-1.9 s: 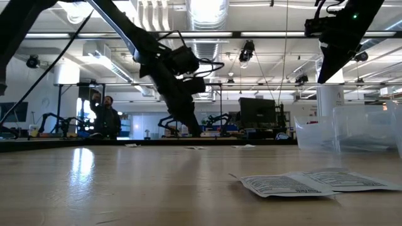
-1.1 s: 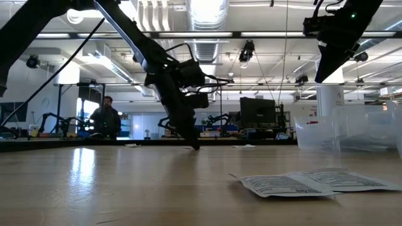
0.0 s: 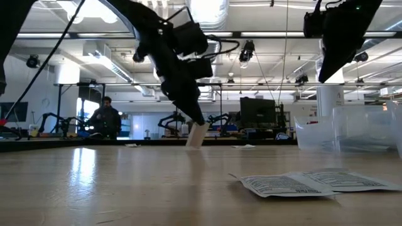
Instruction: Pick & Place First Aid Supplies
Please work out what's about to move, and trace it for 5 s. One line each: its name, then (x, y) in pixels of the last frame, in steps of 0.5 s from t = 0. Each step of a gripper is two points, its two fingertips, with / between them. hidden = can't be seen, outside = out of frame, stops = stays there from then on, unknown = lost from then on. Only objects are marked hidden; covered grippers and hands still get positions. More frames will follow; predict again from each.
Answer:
beige wrapped bandage: (197, 135) (221, 104) (258, 63) (265, 49) (274, 58) (323, 58) hidden hidden hidden hidden hidden
robot's left gripper: (201, 126)/(201, 126) (222, 91)/(222, 91) (256, 44)/(256, 44) (261, 30)/(261, 30) (261, 29)/(261, 29) (244, 59)/(246, 59) (198, 93)/(203, 97) (209, 97)/(213, 98) (206, 101)/(210, 102) (193, 96)/(195, 94) (179, 92)/(181, 90)
robot's right gripper: (321, 80)/(321, 82) (296, 58)/(294, 61) (277, 55)/(270, 58) (267, 53)/(264, 54) (275, 64)/(275, 64) (324, 65)/(324, 65) outside outside outside (313, 46)/(312, 50) (265, 68)/(267, 71)

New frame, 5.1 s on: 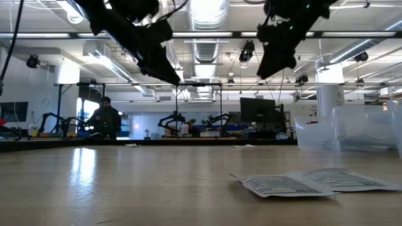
small white packet: (244, 146) (244, 146) (244, 146) (244, 146) (244, 145) (249, 140) (259, 113) (283, 86) (319, 107) hidden hidden
robot's left gripper: (177, 85)/(179, 82) (173, 71)/(175, 68) (173, 72)/(175, 69) (173, 72)/(175, 69) (173, 72)/(175, 69) (173, 73)/(174, 70) (173, 73)/(174, 70) (164, 79)/(168, 78) (153, 81)/(160, 81) (145, 88)/(152, 89) (141, 90)/(148, 92)
robot's right gripper: (259, 74)/(262, 78) (245, 105)/(250, 107) (243, 130)/(250, 132) (244, 145)/(251, 145) (247, 147)/(251, 147) (253, 146)/(253, 146) (260, 119)/(260, 119) (284, 83)/(284, 83) (325, 107)/(325, 107) (331, 114)/(331, 114) (324, 109)/(325, 109)

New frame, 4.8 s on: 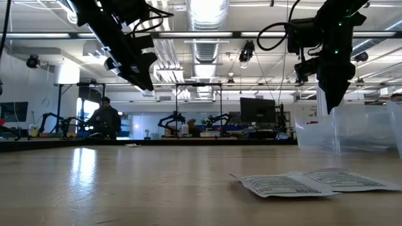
white wrapped bandage: (133, 146) (133, 146) (133, 146) (133, 146) (133, 146) (134, 146) (136, 146) (139, 147) stops
robot's left gripper: (144, 88)/(151, 90) (135, 98)/(143, 98) (138, 114)/(146, 114) (129, 125)/(138, 125) (127, 134)/(136, 136) (129, 140)/(138, 142) (124, 147)/(134, 148) (137, 145)/(146, 146) (136, 129)/(144, 130) (138, 138)/(145, 138) (137, 144)/(144, 144)
robot's right gripper: (331, 114)/(331, 114) (315, 98)/(316, 98) (316, 98)/(317, 98) (314, 98)/(315, 98) (314, 98)/(315, 98) (316, 100)/(317, 100) stops

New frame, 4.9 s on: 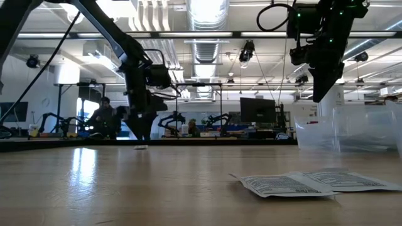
white wrapped bandage: (141, 147) (144, 146) (147, 145) (158, 141) (202, 123) (241, 84) (254, 62) (255, 59) (255, 59) (256, 58) (257, 56)
robot's left gripper: (139, 140)/(145, 140) (135, 148)/(141, 148) (137, 148)/(137, 148) (154, 135)/(154, 135) (200, 111)/(200, 111) (234, 71)/(234, 71) (241, 52)/(241, 52) (242, 49)/(242, 49) (242, 50)/(242, 50) (241, 51)/(241, 51) (242, 46)/(242, 46)
robot's right gripper: (316, 102)/(316, 102) (316, 102)/(316, 102) (315, 102)/(316, 102) (316, 96)/(316, 97) (285, 74)/(285, 76) (265, 57)/(264, 62) (260, 58)/(260, 62) (262, 61)/(262, 61) (268, 67)/(268, 67) (258, 58)/(258, 60) (252, 57)/(253, 58)

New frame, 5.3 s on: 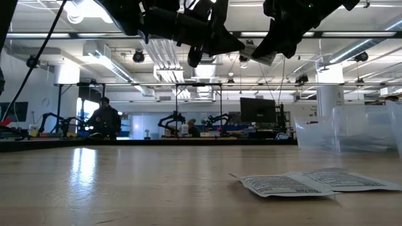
white wrapped bandage: (258, 55) (284, 70) (374, 39) hidden hidden hidden hidden hidden hidden hidden hidden
white printed wipe packet: (347, 180) (347, 180) (347, 180) (347, 180) (347, 180) (347, 180) (347, 180) (347, 180) (347, 180) (346, 179) (337, 175)
robot's left gripper: (242, 47)/(242, 47) (236, 60)/(242, 55) (231, 73)/(238, 68) (229, 76)/(235, 72) (227, 77)/(233, 73) (213, 80)/(215, 76) (191, 63)/(187, 48) (163, 78)/(156, 66) (140, 98)/(131, 91) stops
robot's right gripper: (253, 58)/(253, 58) (280, 74)/(280, 74) (375, 46)/(375, 46) outside outside outside (369, 0)/(358, 16) (340, 76)/(317, 85) (332, 123)/(314, 126) (350, 168)/(331, 165) (343, 171)/(339, 171)

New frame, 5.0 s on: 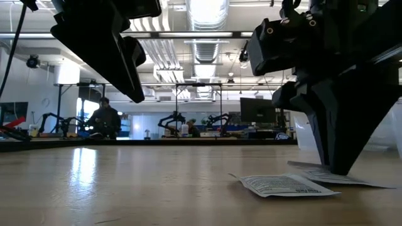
white printed wipe packet: (337, 175) (339, 132) (308, 68) (330, 95) (361, 112) hidden hidden hidden hidden hidden hidden
white printed wipe packet: (285, 185) (285, 185) (285, 185) (285, 185) (285, 185) (285, 185) (288, 184) (294, 182) (295, 180) (292, 177) (290, 176)
robot's left gripper: (139, 99)/(130, 92) (144, 95)/(137, 86) (187, 53)/(175, 41) (219, 70)/(206, 70) (239, 93)/(219, 101) (246, 142)/(223, 157) (248, 148)/(221, 170) (269, 183)/(248, 204) (249, 203)/(248, 203) (256, 128)/(256, 128) (247, 77)/(247, 77)
robot's right gripper: (343, 171)/(339, 171) (340, 129)/(340, 129) (316, 68)/(316, 68) (337, 89)/(337, 89) (366, 105)/(367, 104) (347, 93)/(349, 91) (333, 81)/(336, 80) (333, 81)/(336, 80) (334, 81)/(336, 80) (337, 66)/(337, 67) (340, 39)/(336, 43)

